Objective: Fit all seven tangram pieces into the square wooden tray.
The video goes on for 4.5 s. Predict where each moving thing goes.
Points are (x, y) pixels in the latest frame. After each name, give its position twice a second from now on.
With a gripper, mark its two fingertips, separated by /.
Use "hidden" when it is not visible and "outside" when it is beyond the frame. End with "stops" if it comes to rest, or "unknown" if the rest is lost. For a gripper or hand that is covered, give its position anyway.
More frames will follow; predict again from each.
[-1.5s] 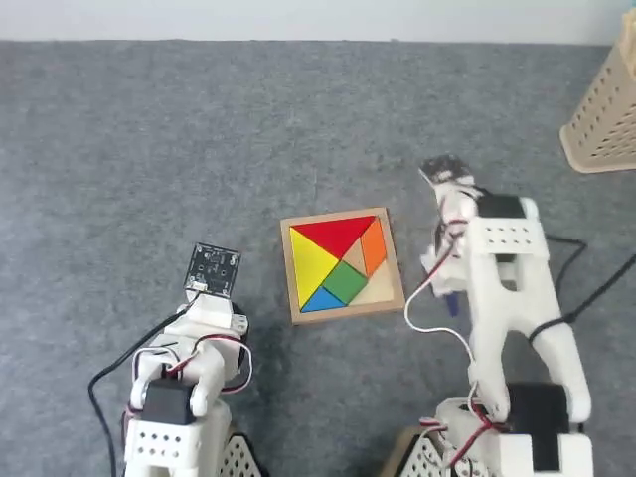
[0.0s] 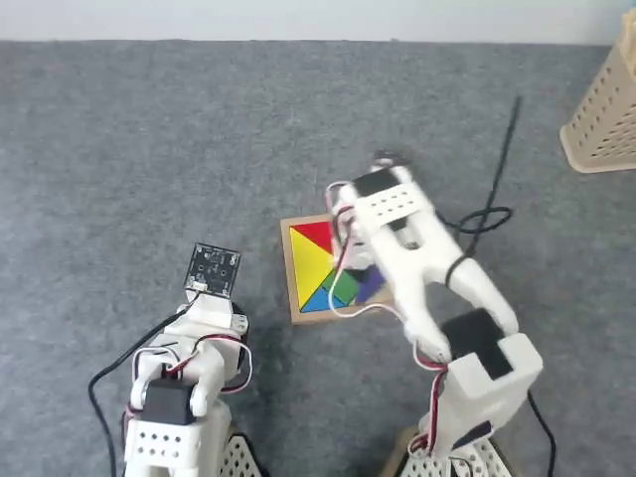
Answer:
right gripper: (367, 269)/(392, 273) (368, 271)/(392, 276) (369, 273)/(393, 278) (370, 275)/(394, 280) (369, 275)/(396, 279) (369, 274)/(397, 278) (398, 290)/(424, 286) (425, 302)/(446, 298) (438, 305)/(456, 303) (438, 306)/(455, 304)

